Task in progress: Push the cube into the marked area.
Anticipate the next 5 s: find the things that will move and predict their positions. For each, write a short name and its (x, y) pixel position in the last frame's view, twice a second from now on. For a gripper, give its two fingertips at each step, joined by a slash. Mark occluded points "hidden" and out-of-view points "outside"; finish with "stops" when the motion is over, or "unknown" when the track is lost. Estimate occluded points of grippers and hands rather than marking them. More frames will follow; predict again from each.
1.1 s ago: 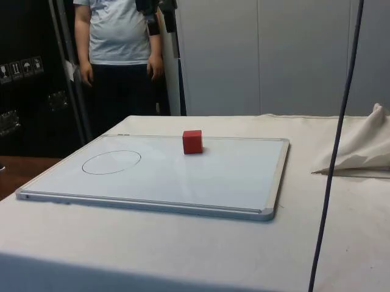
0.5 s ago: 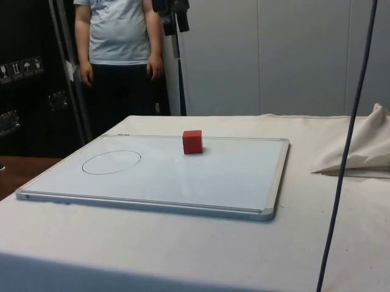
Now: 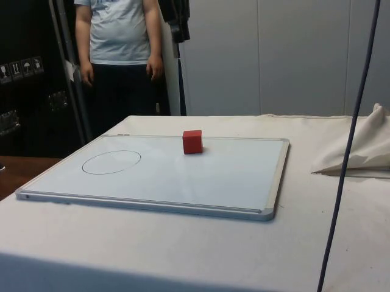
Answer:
red cube: (193, 142) (193, 142) (193, 142) (193, 142) (193, 142) (193, 142) (193, 142) (192, 142) (190, 142) (184, 143) (174, 144)
black robot gripper: (179, 42)/(185, 40) (184, 48)/(186, 47) (187, 61)/(188, 60) (194, 77)/(194, 75) (204, 88)/(204, 87) (205, 105)/(206, 103) (207, 122)/(208, 120) (208, 135)/(209, 133) (203, 136)/(203, 134) (197, 140)/(197, 138) (186, 145)/(187, 143)

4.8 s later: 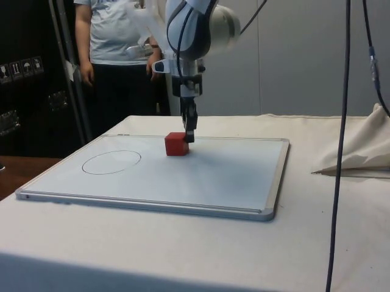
red cube: (177, 144) (169, 144) (169, 144) (161, 144) (145, 145) (133, 145) (128, 145) (127, 146) (120, 147) (116, 148) (116, 148)
black robot gripper: (190, 142)/(190, 141) (182, 148)/(182, 147) (182, 148)/(182, 147) (174, 143)/(174, 141) (158, 141)/(159, 139) (145, 144)/(146, 142) (140, 152)/(142, 150) (137, 151)/(139, 149) (128, 141)/(130, 140) (118, 135)/(120, 134) (114, 137)/(116, 136)

